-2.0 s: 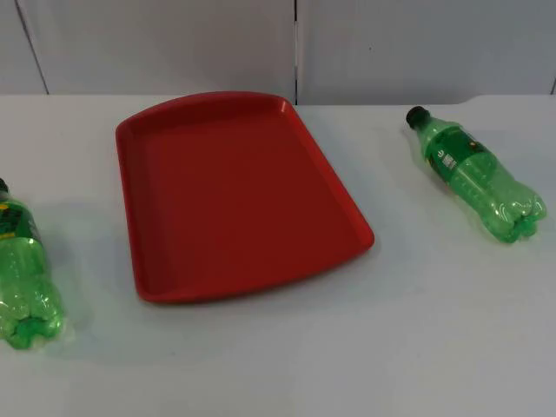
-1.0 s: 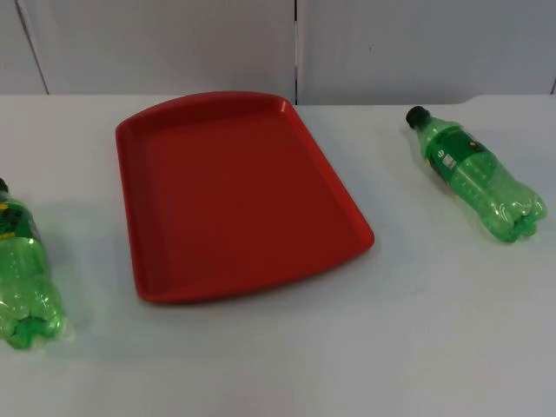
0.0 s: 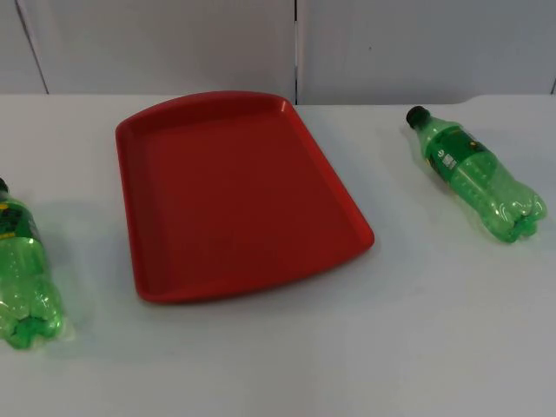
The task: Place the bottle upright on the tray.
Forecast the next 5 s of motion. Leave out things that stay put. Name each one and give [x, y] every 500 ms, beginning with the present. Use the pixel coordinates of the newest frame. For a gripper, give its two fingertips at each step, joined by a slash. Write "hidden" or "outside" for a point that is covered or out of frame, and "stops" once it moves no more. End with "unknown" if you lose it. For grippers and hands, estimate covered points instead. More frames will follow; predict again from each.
green plastic soda bottle: [18, 269] [18, 269] [18, 269] [18, 269] [18, 269] [18, 269] [18, 269] [18, 269] [19, 262] [22, 244] [22, 170]
robot's left gripper: outside outside outside/[8, 154] outside/[27, 180] outside/[43, 219] outside/[50, 230] outside/[45, 229] outside/[45, 227] outside/[31, 232] outside/[36, 231] outside/[33, 139]

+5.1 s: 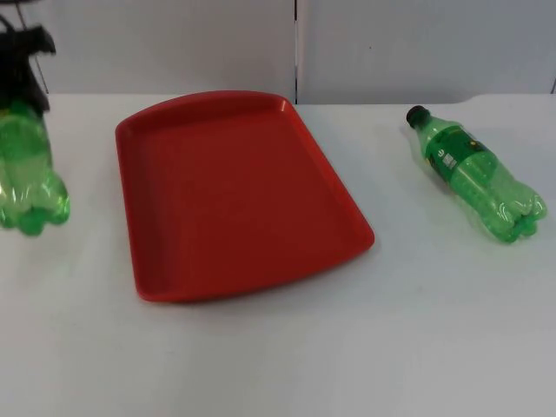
green plastic soda bottle: [21, 148] [77, 31] [158, 2] [168, 14] [167, 42] [177, 68] [180, 79] stops
robot's left gripper: outside/[35, 103] outside outside outside outside [162, 19]/[196, 29] [165, 33]/[198, 44] [172, 35]/[209, 49] [173, 40]/[221, 57] [191, 52]/[235, 74] [172, 73]/[209, 96]

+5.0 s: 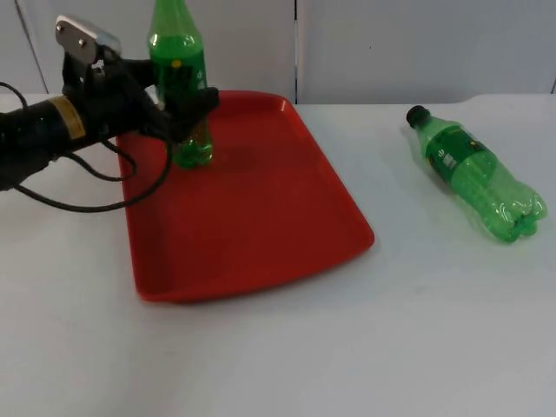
robot's left gripper: [172, 73]/[209, 96] [127, 93]/[158, 113] [98, 102]/[121, 121] [72, 26]/[91, 8] outside outside outside outside outside outside outside

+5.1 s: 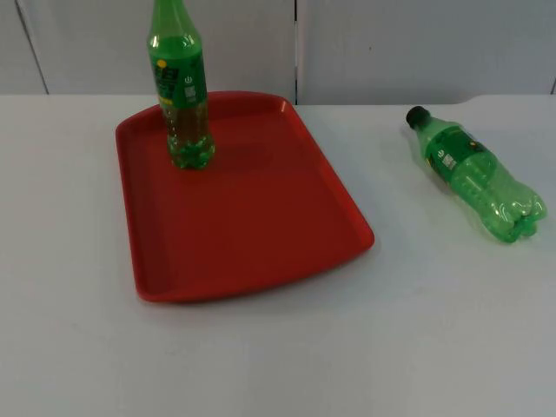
robot's right gripper: outside outside outside outside outside outside outside outside outside [455, 57]/[517, 47] [424, 136]/[481, 124]

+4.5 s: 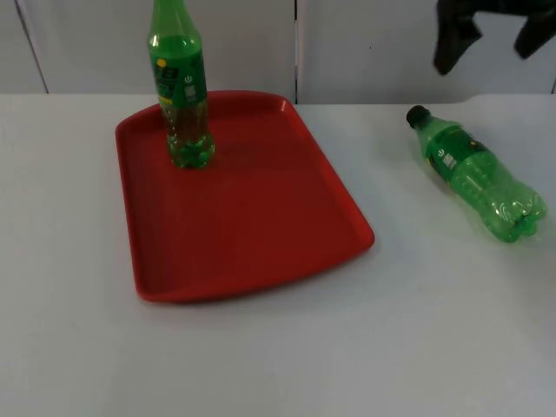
green plastic soda bottle: [478, 176] [478, 176] [478, 176] [478, 176] [478, 176] [478, 176] [482, 175] [491, 118] hidden hidden hidden
robot's right gripper: [455, 57]/[517, 47] [424, 136]/[481, 124] [436, 168]/[492, 157] [429, 162]/[483, 152] [428, 163]/[482, 153] [424, 168]/[477, 160] [441, 168]/[470, 163] [449, 148]/[478, 143] outside outside outside

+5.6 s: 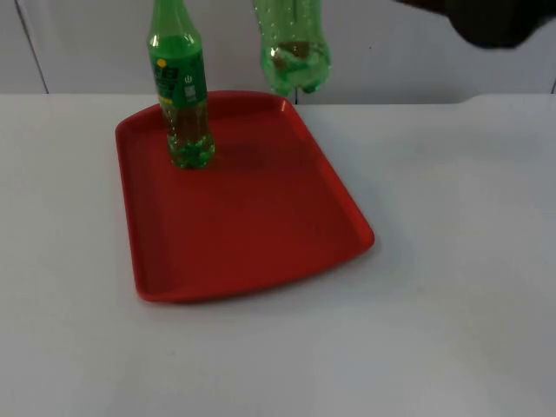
green plastic soda bottle: [288, 10] [268, 42] [277, 91] [276, 112] [274, 113] [274, 113] [279, 113] [278, 115] [275, 116] stops
robot's right gripper: outside outside [240, 52]/[275, 39] [248, 102]/[279, 87] [248, 104]/[279, 89] [247, 103]/[278, 89] [243, 111]/[286, 91] [272, 151]/[315, 132] [251, 161]/[291, 140] [273, 180]/[314, 159] [330, 184]/[375, 163]

